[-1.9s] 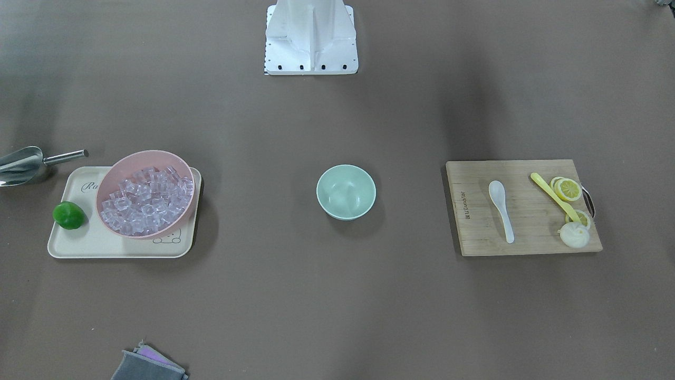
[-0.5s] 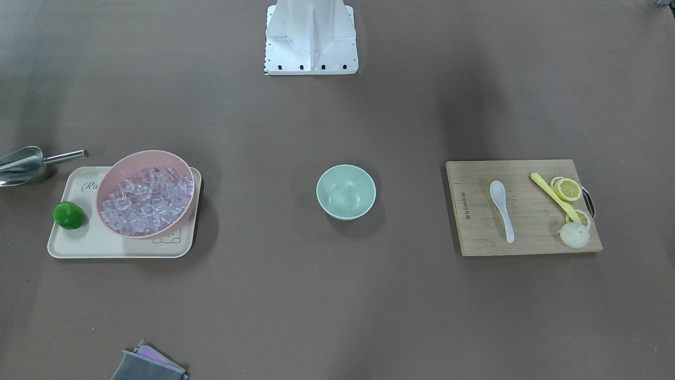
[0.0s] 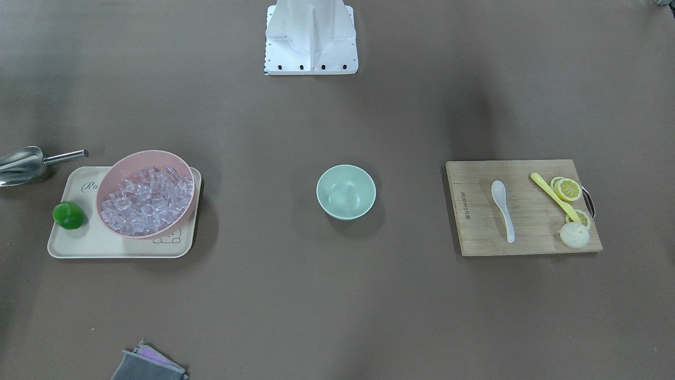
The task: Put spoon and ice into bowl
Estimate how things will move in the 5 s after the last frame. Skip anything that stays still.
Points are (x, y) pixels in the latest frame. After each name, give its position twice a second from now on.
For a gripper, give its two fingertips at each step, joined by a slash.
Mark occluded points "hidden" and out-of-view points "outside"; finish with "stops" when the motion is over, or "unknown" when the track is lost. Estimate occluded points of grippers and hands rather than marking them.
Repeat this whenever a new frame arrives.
white spoon: (502, 209) (502, 209) (502, 209) (502, 209) (502, 209) (502, 209) (482, 204) (458, 198) (432, 195) (401, 196) (371, 197)
robot's left gripper: outside outside/(671, 135) (644, 173)/(604, 158) (567, 199)/(530, 193) (530, 210)/(496, 208) (516, 218)/(494, 216) (501, 220)/(498, 219) (485, 213)/(482, 213) (420, 201)/(417, 201) (374, 193)/(371, 193) (367, 186)/(358, 186)
robot's right gripper: outside outside (82, 141)/(30, 143) (134, 155)/(87, 151) (139, 157)/(92, 152) (140, 158)/(93, 153) (140, 157)/(94, 153) (139, 158)/(92, 154) (142, 165)/(94, 163) (149, 182)/(103, 183) (147, 188)/(102, 188)

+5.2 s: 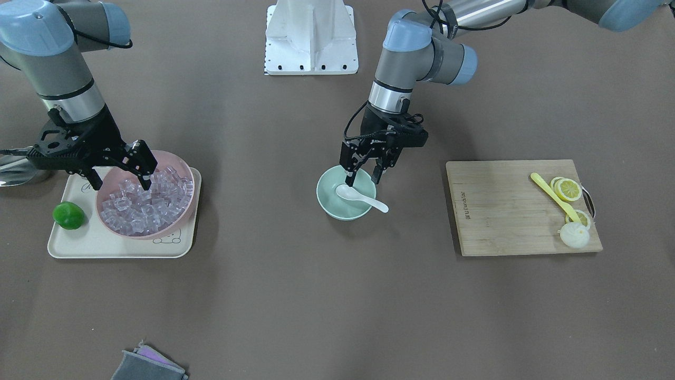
robot's left gripper: (372, 183)/(352, 184) (403, 159)/(364, 157) (443, 161)/(402, 156) stops
robot's right gripper: (147, 188)/(102, 188) (147, 191)/(104, 190) (148, 200)/(114, 197) (149, 202)/(121, 200) (155, 194)/(127, 191) (170, 177)/(144, 171) (178, 174)/(153, 167) (179, 174)/(159, 168) (178, 175)/(162, 170) (172, 178)/(155, 174) (164, 183)/(147, 179)

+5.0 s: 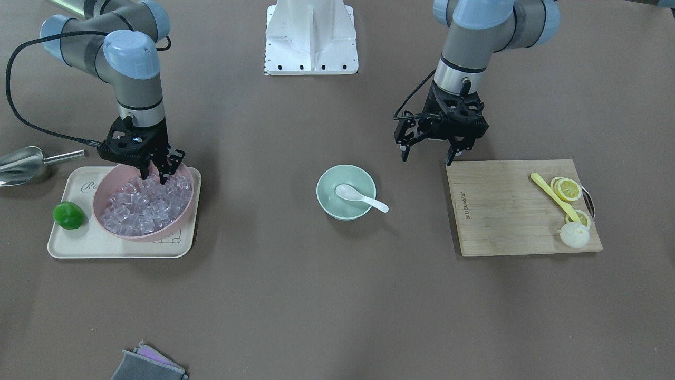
clear ice cube: (145, 187) (146, 185) (146, 185) (146, 185) (181, 173) (221, 163) (297, 166) (346, 178) (335, 190) stops
robot's left gripper: (446, 163)/(406, 159) (446, 164)/(406, 160) (446, 164)/(406, 160) (446, 163)/(406, 158) (493, 170)/(450, 160) (629, 181)/(578, 168) outside outside outside outside outside
robot's right gripper: (164, 183)/(147, 179) (164, 184)/(149, 181) (158, 184)/(148, 183) (153, 186)/(142, 184) (179, 177)/(168, 175) (227, 168)/(217, 166) (302, 171)/(292, 170) (351, 184)/(342, 183) (366, 186)/(340, 182) (356, 185)/(317, 179) (256, 176)/(214, 175)

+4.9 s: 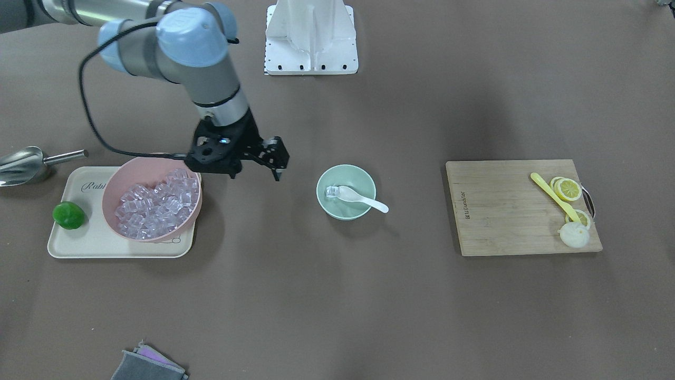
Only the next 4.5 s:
robot's right gripper: (277, 180)/(236, 178) (169, 169)/(122, 171) (22, 163)/outside outside outside stops

